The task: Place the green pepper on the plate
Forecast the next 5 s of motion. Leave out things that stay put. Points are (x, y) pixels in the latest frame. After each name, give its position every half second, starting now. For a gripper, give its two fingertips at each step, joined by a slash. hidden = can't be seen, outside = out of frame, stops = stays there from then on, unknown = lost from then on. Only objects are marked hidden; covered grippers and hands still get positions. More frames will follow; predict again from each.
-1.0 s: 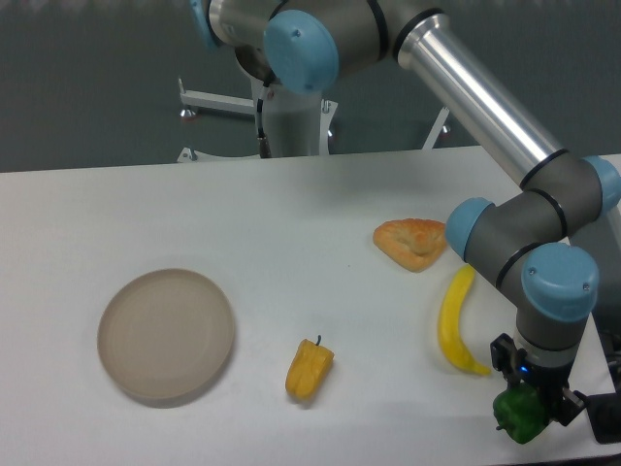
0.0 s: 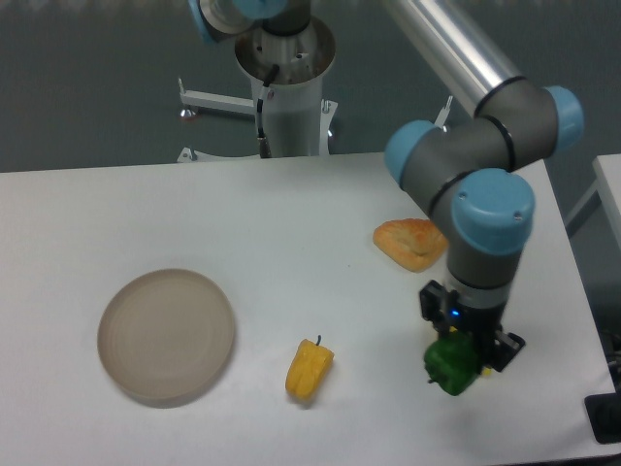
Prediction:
green pepper: (454, 362) (335, 338) (245, 323) (228, 322) (228, 323) (207, 322) (182, 325) (174, 329) (173, 334) stops
gripper: (482, 366)/(454, 346) (362, 341)/(334, 325) (251, 319)/(223, 308) (246, 321)/(219, 310) (247, 322)/(220, 311) (228, 321)/(202, 311) (200, 325)/(174, 314) (189, 334)/(164, 323) (190, 335)/(163, 324) (203, 340)/(153, 318) (316, 342)/(263, 320)

